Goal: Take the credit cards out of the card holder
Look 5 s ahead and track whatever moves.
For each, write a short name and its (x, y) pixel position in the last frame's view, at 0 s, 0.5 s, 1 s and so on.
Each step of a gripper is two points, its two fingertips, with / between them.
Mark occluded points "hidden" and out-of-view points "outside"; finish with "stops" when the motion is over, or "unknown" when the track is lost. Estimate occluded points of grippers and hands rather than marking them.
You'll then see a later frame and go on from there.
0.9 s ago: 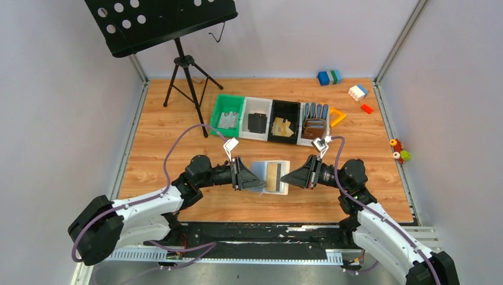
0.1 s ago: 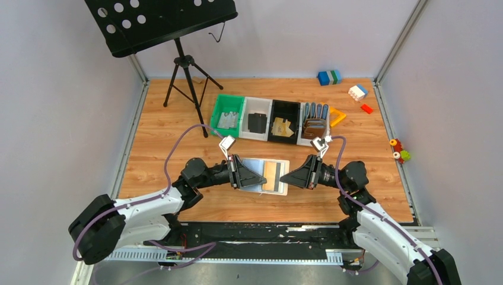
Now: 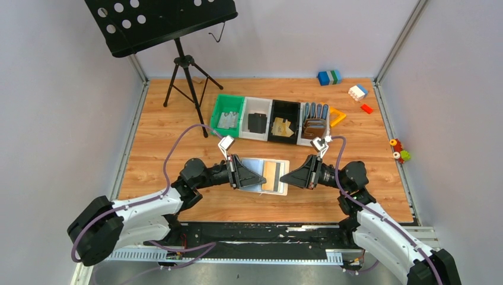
beige card holder with blue sleeves: (264, 176) (267, 177) (275, 183) (279, 184) (281, 181) (280, 183) (281, 180) (278, 178) (270, 179) (261, 180) (261, 180)
gold credit card with black stripe: (271, 176) (262, 174) (262, 161) (277, 138) (287, 123) stops
robot's left gripper: (265, 179)/(265, 179) (255, 177)/(255, 177) (253, 166)/(253, 166) (274, 136)/(274, 136) (286, 124)/(286, 124) (274, 122)/(284, 124) (258, 128)/(270, 131) (239, 174)/(250, 177) (247, 176)/(253, 178) stops
robot's right gripper: (280, 178)/(280, 178) (281, 178)/(281, 178) (285, 182)/(285, 182) (292, 189)/(292, 189) (294, 182)/(294, 182) (293, 186)/(293, 186) (293, 178)/(293, 178) (287, 175)/(287, 175) (274, 177)/(275, 177) (258, 177)/(261, 177) (255, 180)/(262, 180)

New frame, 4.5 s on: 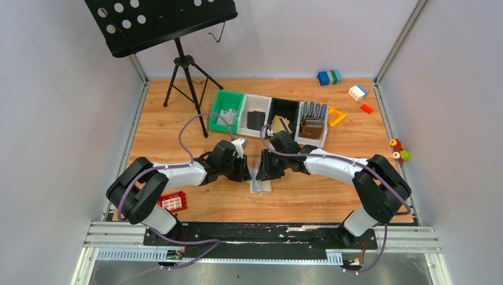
robot's left gripper: (248, 177)/(252, 178) (247, 176)/(251, 177) (242, 175)/(247, 176) (239, 175)/(243, 176) (236, 173)/(240, 174) (226, 168)/(231, 169) (214, 160)/(220, 161) (202, 160)/(221, 162) (193, 152)/(215, 154) (166, 147)/(189, 144) (167, 145)/(188, 143)
robot's right gripper: (257, 178)/(260, 178) (255, 178)/(262, 179) (269, 175)/(270, 175) (267, 180)/(267, 180) (266, 167)/(266, 167) (266, 163)/(266, 163) (272, 179)/(272, 179) (275, 168)/(275, 168) (316, 138)/(340, 141) (339, 139)/(361, 145) (336, 139)/(358, 143)

